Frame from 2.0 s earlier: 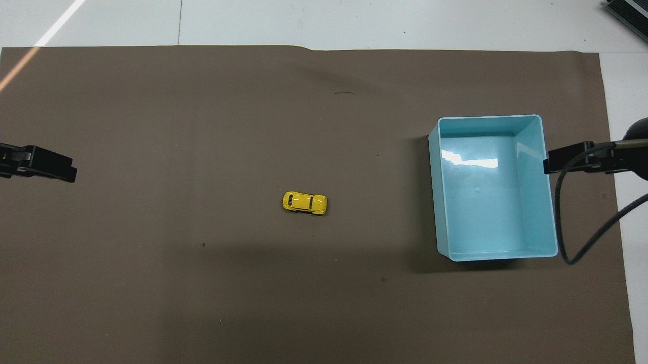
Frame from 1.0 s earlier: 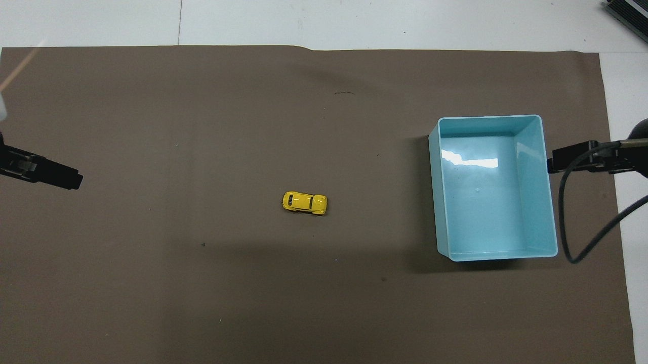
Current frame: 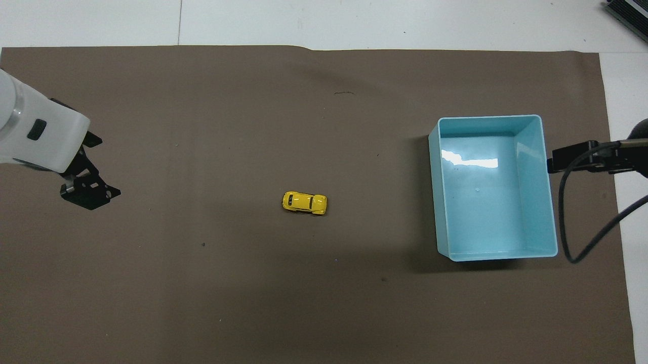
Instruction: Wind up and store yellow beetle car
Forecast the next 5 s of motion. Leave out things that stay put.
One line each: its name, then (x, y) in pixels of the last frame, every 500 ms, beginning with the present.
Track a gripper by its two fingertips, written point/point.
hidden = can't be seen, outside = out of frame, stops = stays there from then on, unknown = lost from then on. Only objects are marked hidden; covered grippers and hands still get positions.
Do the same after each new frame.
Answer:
yellow beetle toy car: (305, 203) (305, 203) (305, 203) (305, 203) (305, 203) (305, 203) (305, 203) hidden hidden (257, 203) (241, 202)
robot's left gripper: (112, 192)/(95, 144) (149, 185)/(147, 137) (209, 182)/(210, 139) (264, 194)/(267, 155) (294, 214)/(295, 177) (303, 221)/(302, 189) (304, 212)/(303, 197) (292, 212)/(291, 196) (275, 211)/(273, 196) (254, 209)/(252, 194) (236, 206)/(235, 192)

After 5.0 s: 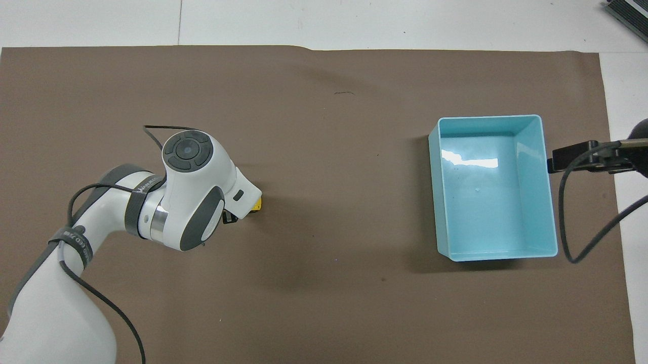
yellow beetle toy car: (240, 202) (224, 200) (241, 201) (364, 202) (405, 202) (412, 202) stops
robot's left gripper: (235, 206)/(233, 191) (218, 204)/(217, 190) (213, 204)/(210, 169) (209, 195)/(191, 161) (179, 164)/(139, 148) (117, 139)/(68, 137) (86, 153)/(29, 150) (75, 166)/(18, 164) (72, 170)/(15, 168) stops
robot's right gripper: (609, 167)/(552, 166) (609, 167)/(552, 166) (609, 167)/(552, 166) (609, 167)/(552, 166) (606, 168)/(549, 172) (553, 172)/(515, 213) (516, 158)/(512, 214) (437, 162)/(439, 206) (425, 177)/(427, 217) (414, 181)/(417, 217) (411, 184)/(414, 215)

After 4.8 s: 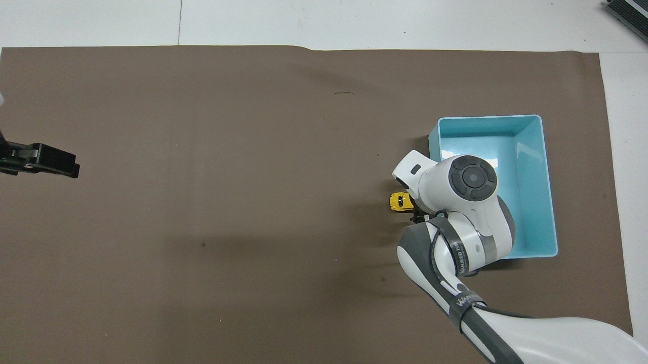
yellow beetle toy car: (412, 202) (409, 204) (401, 201) (401, 191) (404, 184) (438, 177) (476, 183) (490, 193) (481, 198) (475, 197) (475, 197)
robot's right gripper: (411, 182)/(414, 216) (411, 192)/(412, 208) (399, 191)/(401, 208) (400, 181)/(401, 198) (402, 174)/(404, 192) (442, 165)/(443, 185) (486, 170)/(490, 189) (490, 186)/(493, 204) (480, 188)/(483, 205) (475, 185)/(479, 209) (486, 162)/(489, 201)

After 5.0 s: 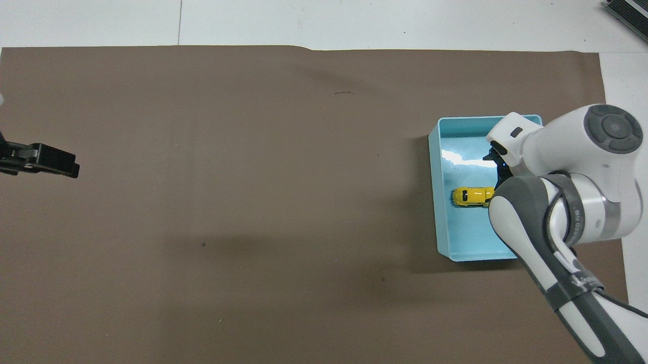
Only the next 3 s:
robot's right gripper: (487, 160)/(489, 199) (511, 141)/(502, 184) (541, 150)/(509, 184) (554, 170)/(503, 177) (581, 170)/(526, 167) (588, 169)/(533, 165) (600, 169)/(546, 164)

